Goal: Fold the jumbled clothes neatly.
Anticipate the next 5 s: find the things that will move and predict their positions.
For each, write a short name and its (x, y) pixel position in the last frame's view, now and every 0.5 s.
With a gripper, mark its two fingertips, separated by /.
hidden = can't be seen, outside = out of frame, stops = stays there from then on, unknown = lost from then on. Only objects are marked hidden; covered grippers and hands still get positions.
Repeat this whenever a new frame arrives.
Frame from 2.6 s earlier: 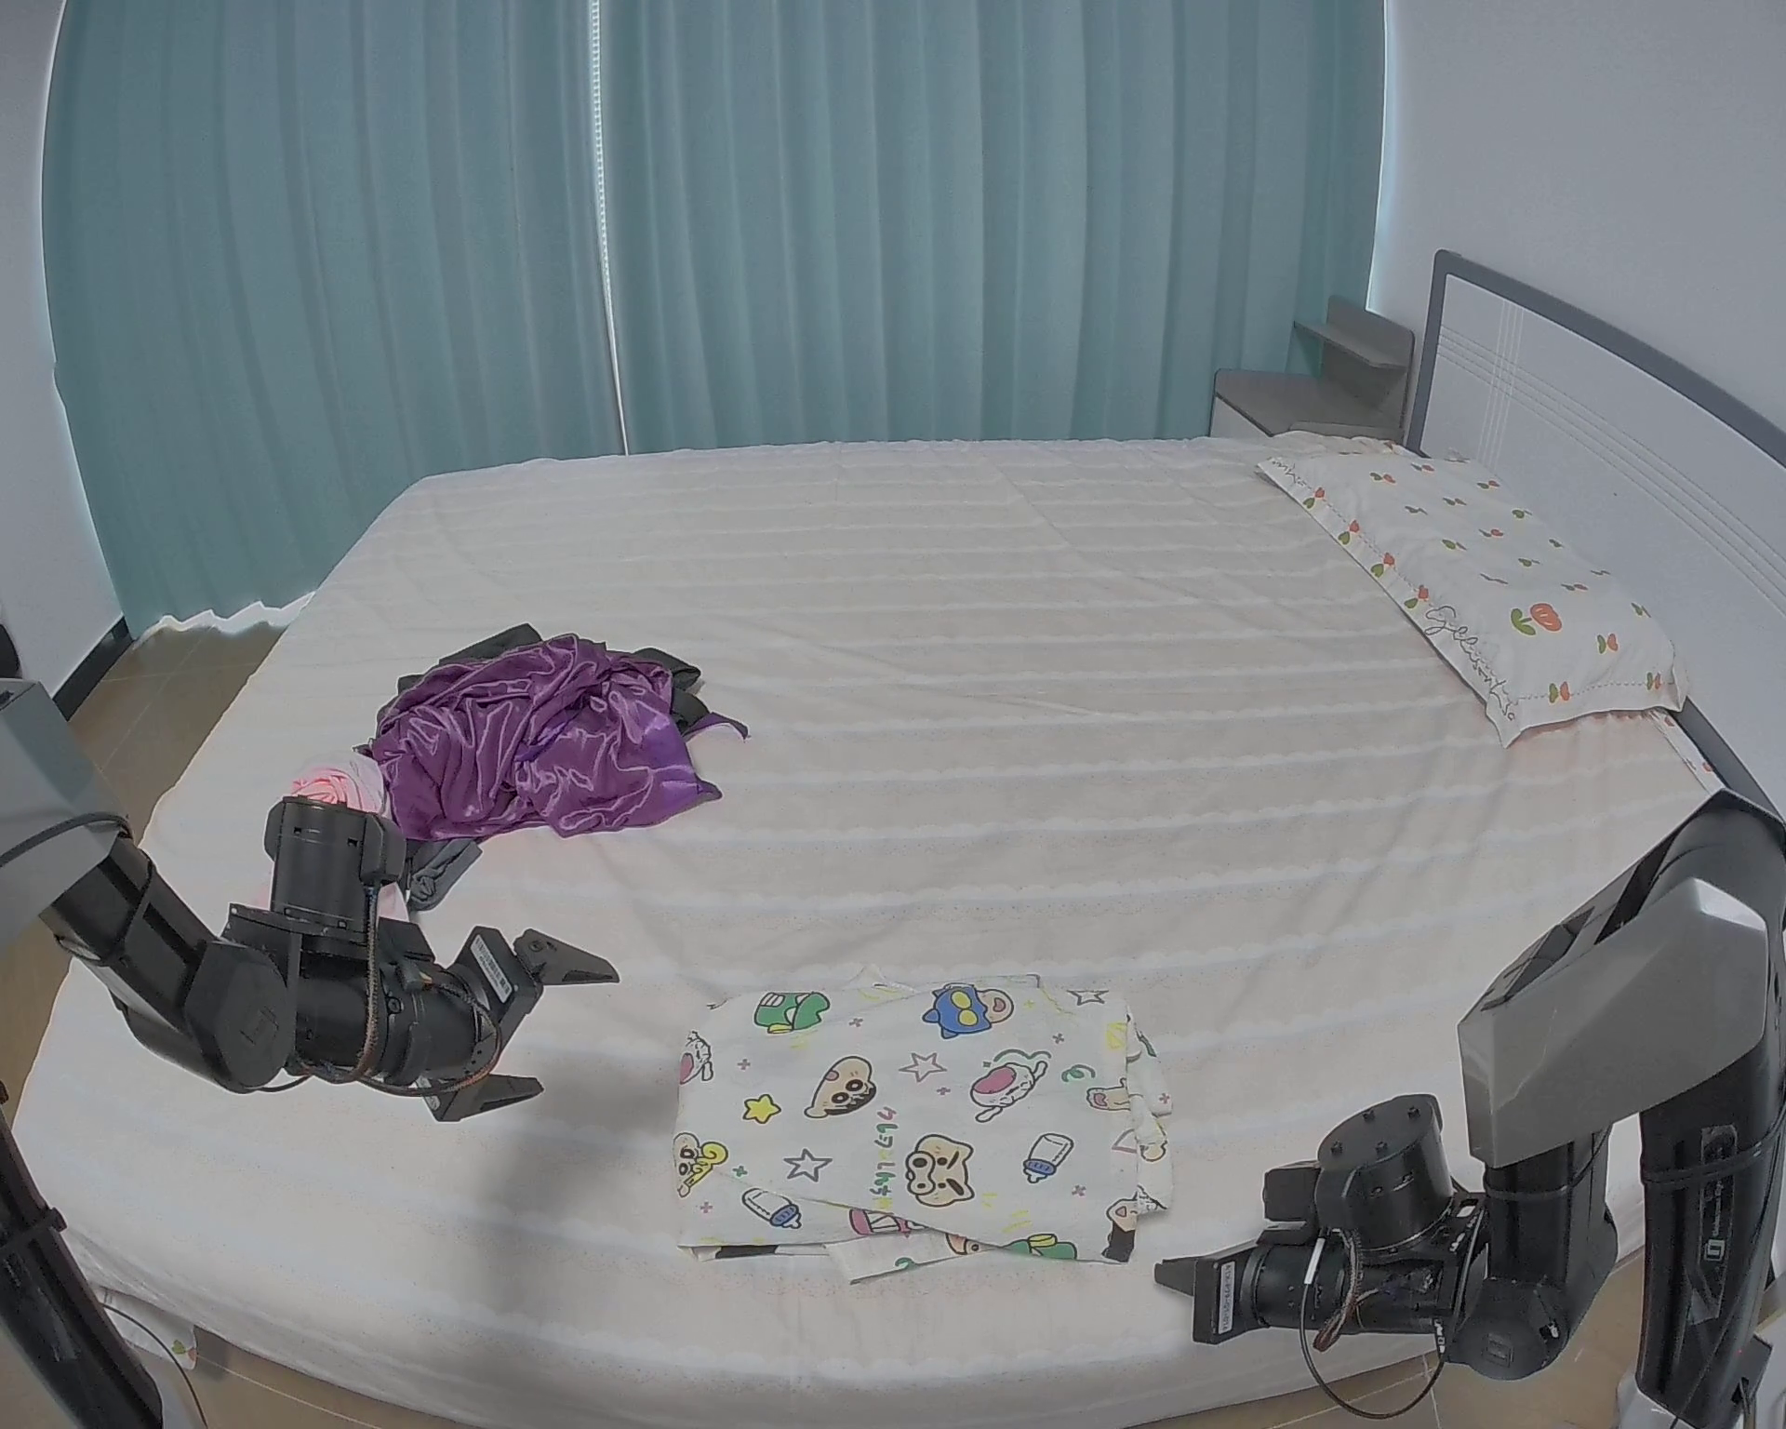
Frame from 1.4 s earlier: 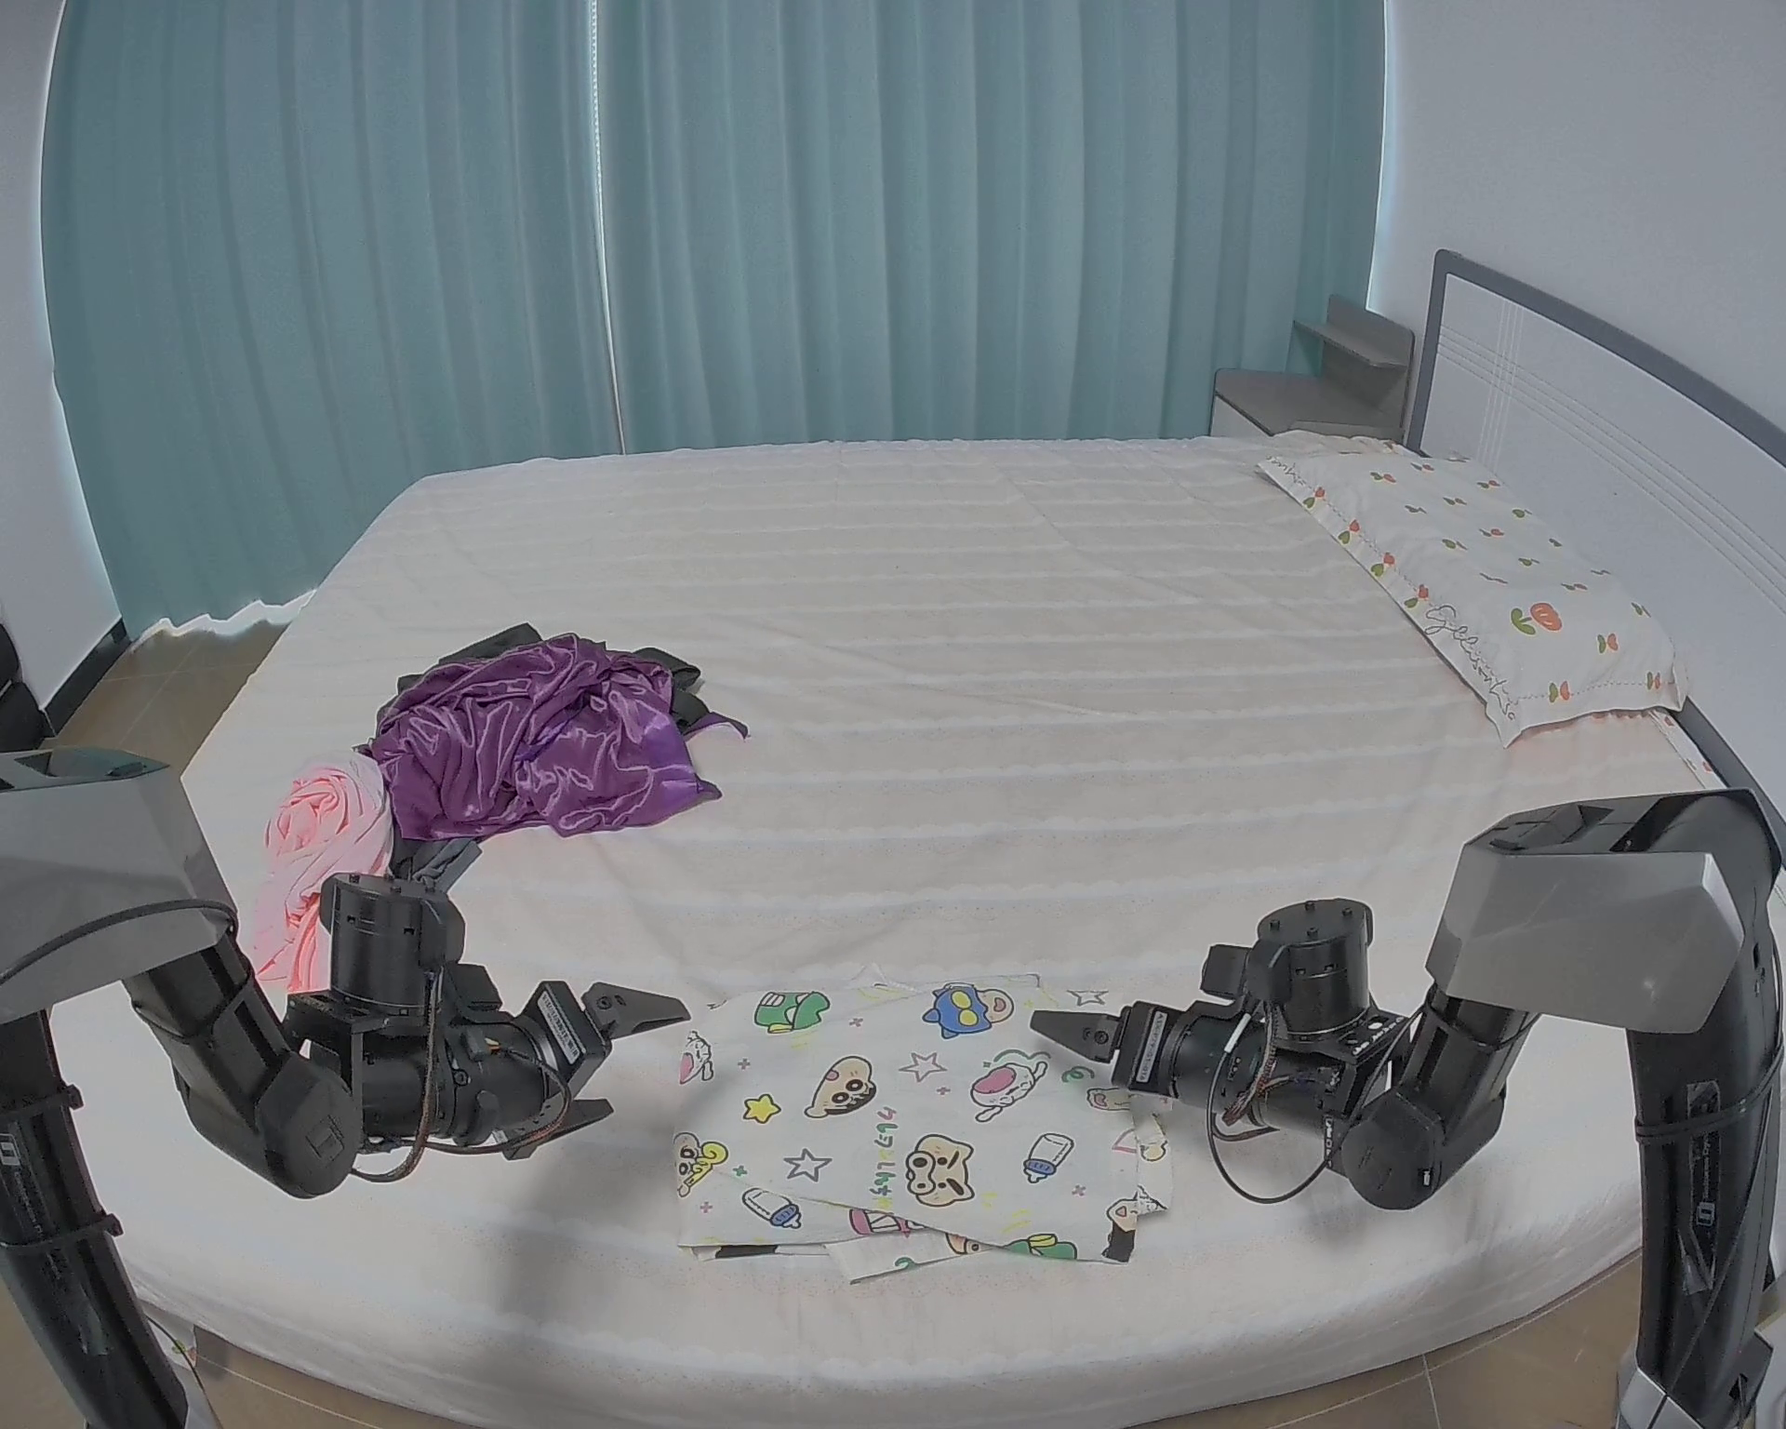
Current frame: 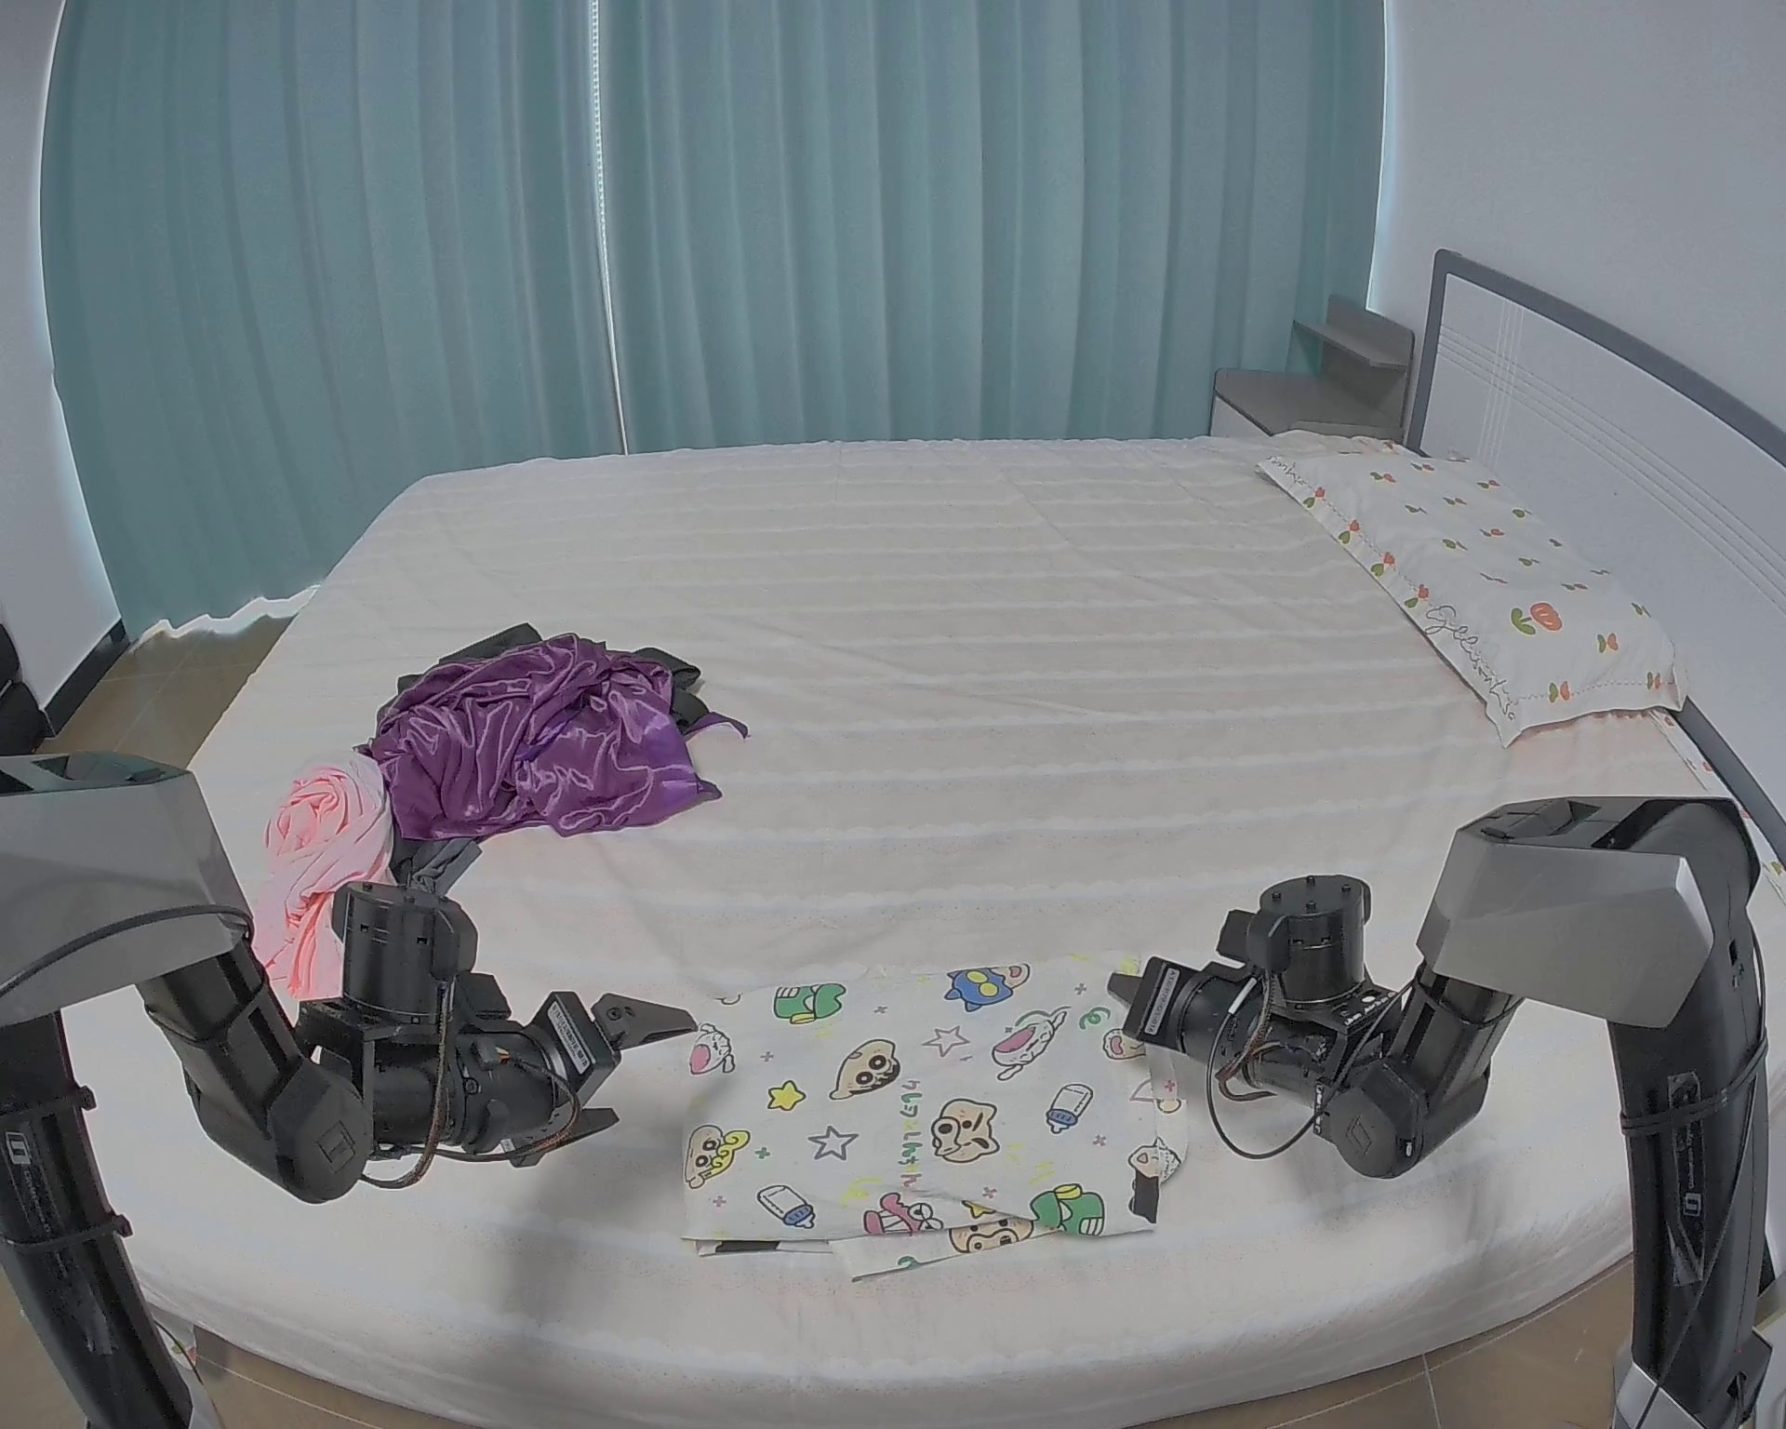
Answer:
white cartoon-print garment: (935, 1111) (929, 1116) (929, 1116) (929, 1116) (929, 1110) (928, 1095) (922, 1085) (915, 1075) (931, 1081) (947, 1087) (960, 1091)
robot's left gripper: (613, 1114)/(688, 1027) (619, 1108)/(704, 1027) (675, 1101)/(782, 1055) (742, 1105)/(797, 1086) (767, 1086)/(780, 1081) (740, 1065)/(751, 1060) (729, 1039)/(740, 1033) (714, 1029)/(725, 1023) (706, 1032)/(712, 1029) (704, 1045)/(722, 1035) (653, 1074)/(756, 1020)
robot's right gripper: (1117, 979)/(1121, 980) (1088, 1001)/(1184, 1028) (1057, 1073)/(1154, 1091) (1046, 1094)/(1072, 1098) (1054, 1094)/(1060, 1095) (1053, 1094)/(1060, 1095) (1052, 1084)/(1058, 1085) (1050, 1084)/(1056, 1085) (1053, 1066)/(1059, 1067) (1045, 1067)/(1078, 1073) (1053, 1109)/(1161, 1116)

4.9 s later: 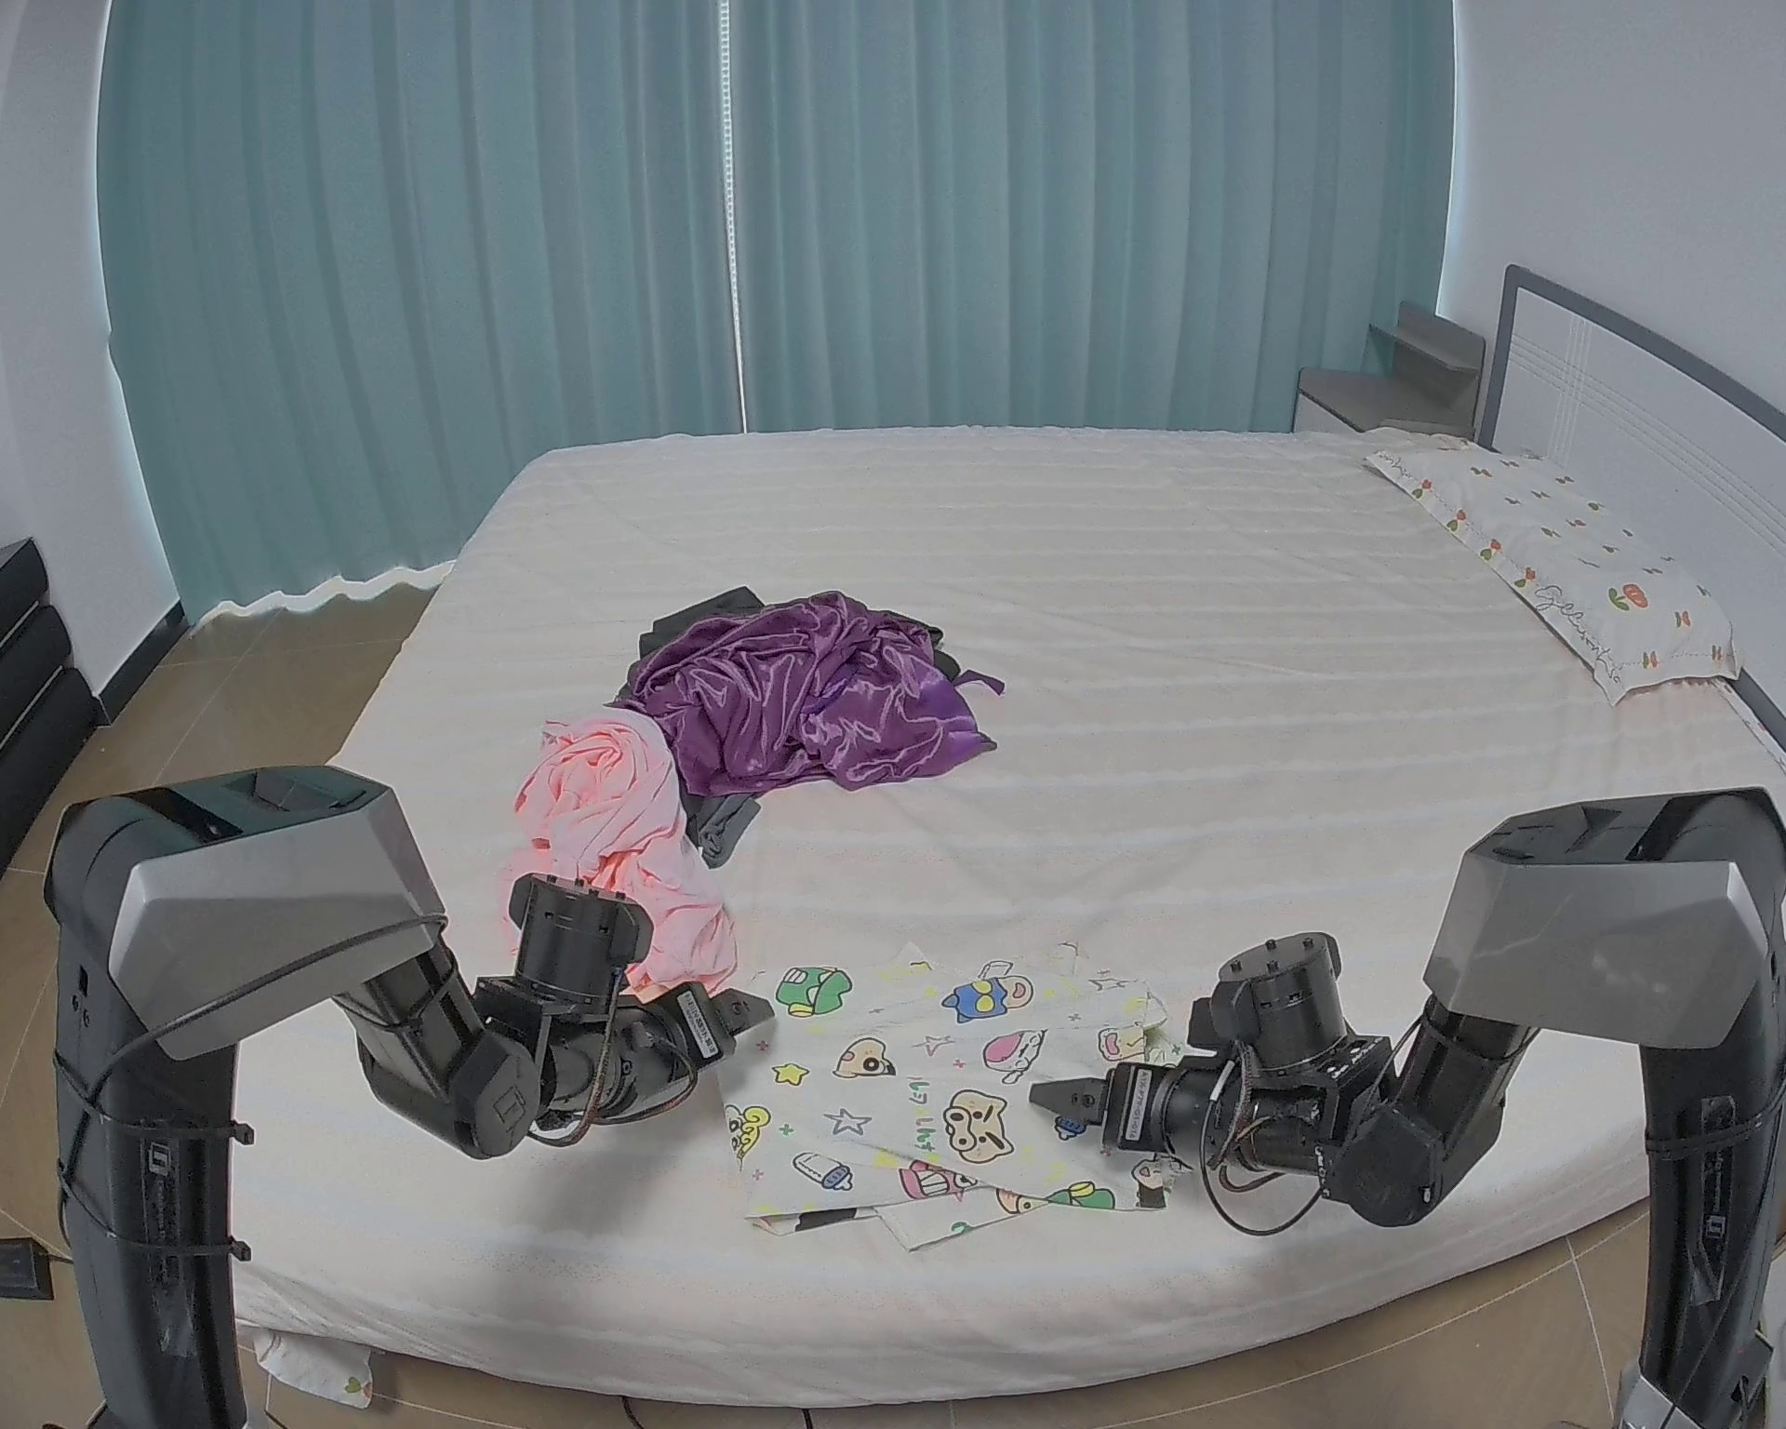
robot's left gripper: (659, 1067)/(762, 1014) (626, 1106)/(722, 1044) (622, 1110)/(715, 1046) (622, 1113)/(715, 1049) (622, 1112)/(714, 1049) (622, 1112)/(715, 1049) (622, 1113)/(714, 1049) (622, 1112)/(714, 1048) (622, 1111)/(715, 1047) (613, 1089)/(705, 1025) (479, 946)/(576, 886)
robot's right gripper: (1045, 1099)/(1152, 1111) (1096, 1142)/(1207, 1132) (1094, 1167)/(1176, 1151) (1184, 1211)/(1189, 1210) (1155, 1172)/(1245, 1151) (1115, 1009)/(1219, 1026) (1065, 994)/(1163, 1026) (1120, 974)/(1127, 977) (1137, 938)/(1141, 940) (1122, 896)/(1217, 941) (1271, 775)/(1375, 832)

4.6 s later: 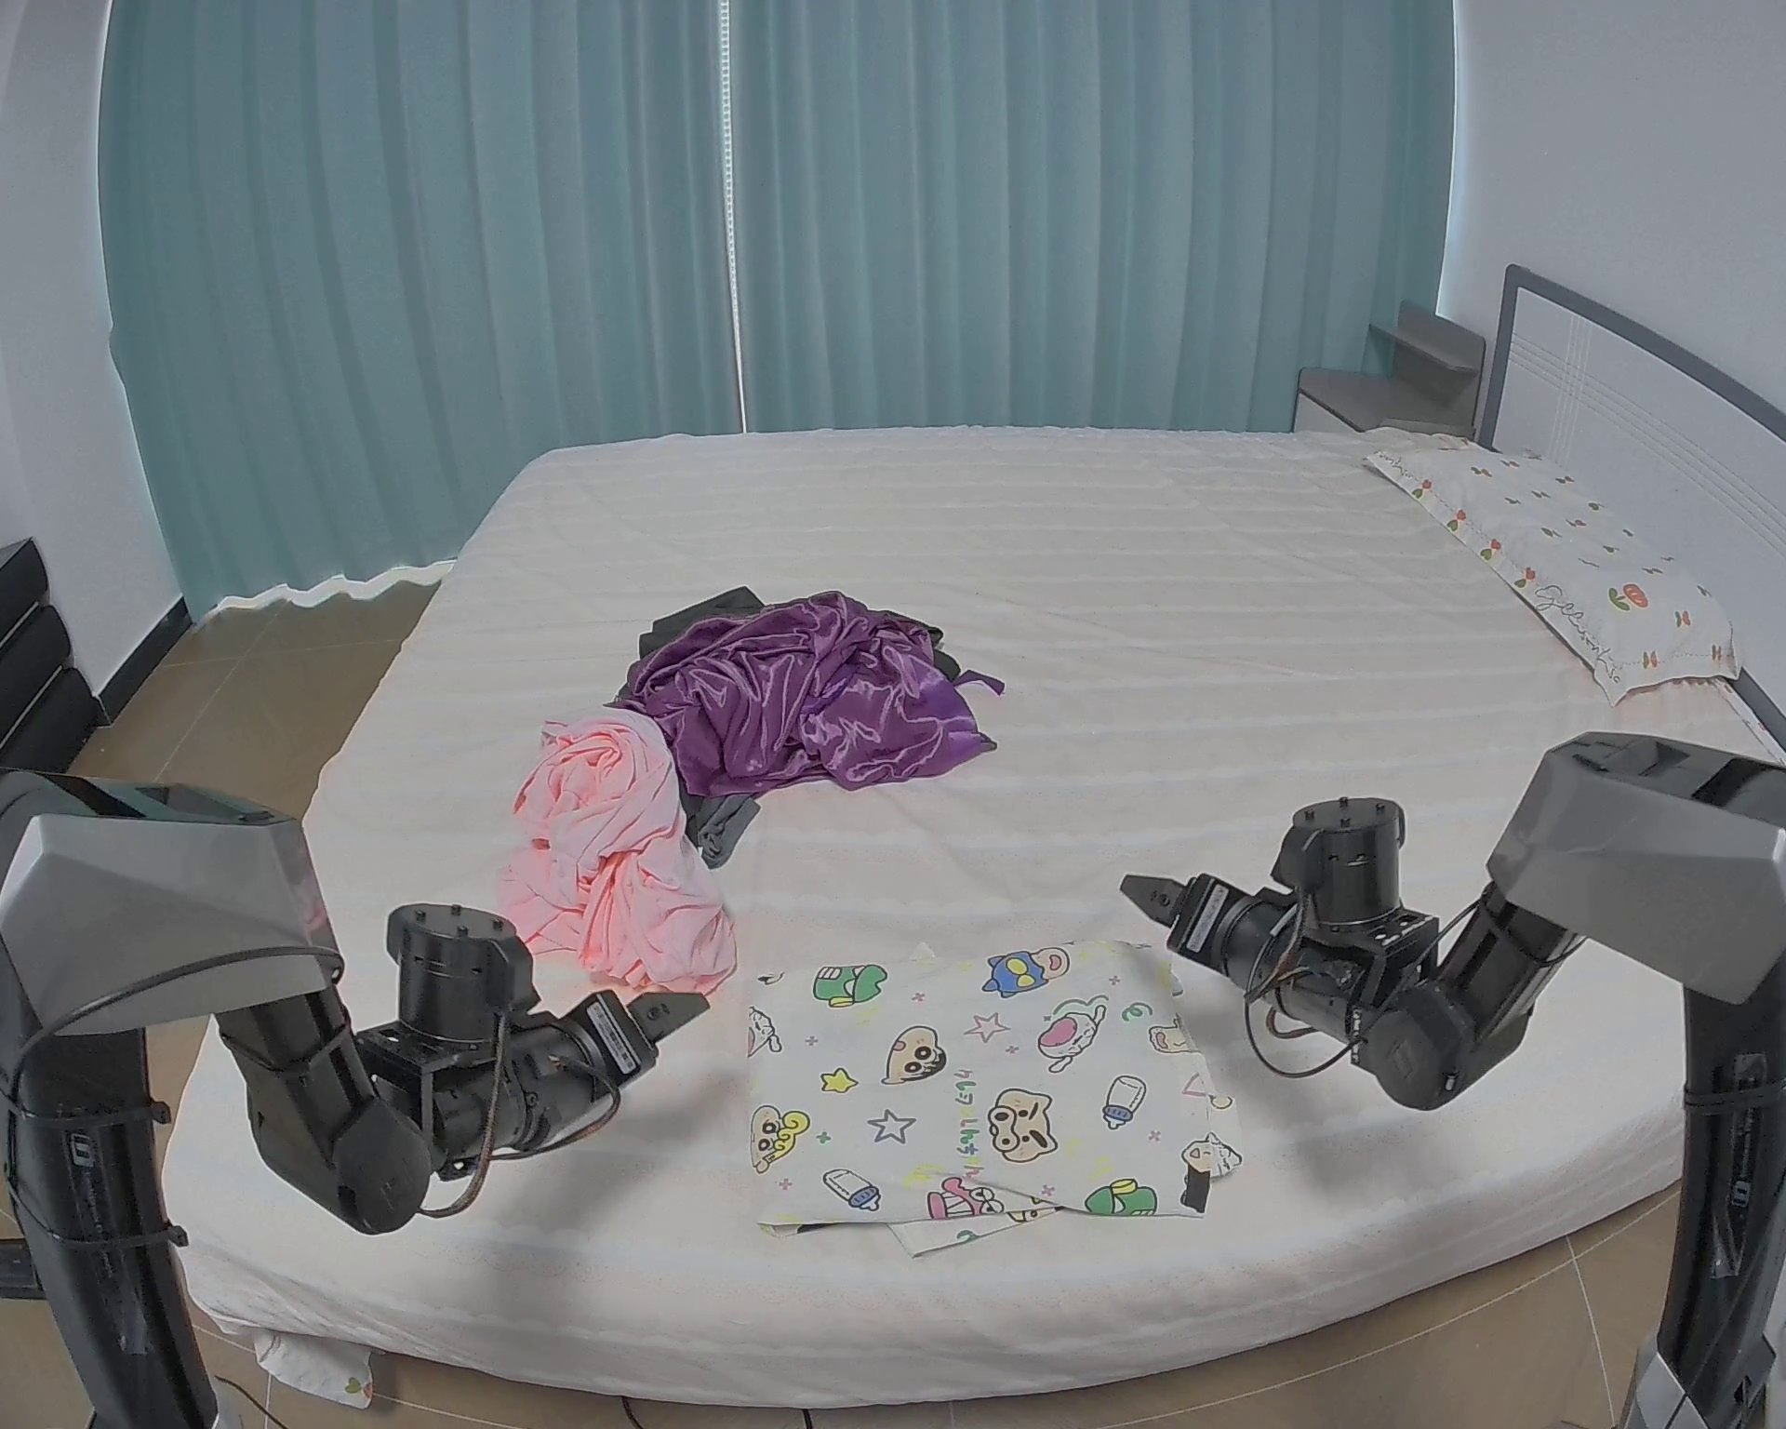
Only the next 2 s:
robot's left gripper: (594, 1053)/(684, 986) (438, 933)/(539, 877) (204, 976)/(312, 962) outside/(94, 1070) (126, 1183)/(261, 1284)
robot's right gripper: (1145, 865)/(1242, 914) (1318, 772)/(1424, 827) (1585, 883)/(1680, 908) (1722, 1105)/outside (1704, 1176)/outside

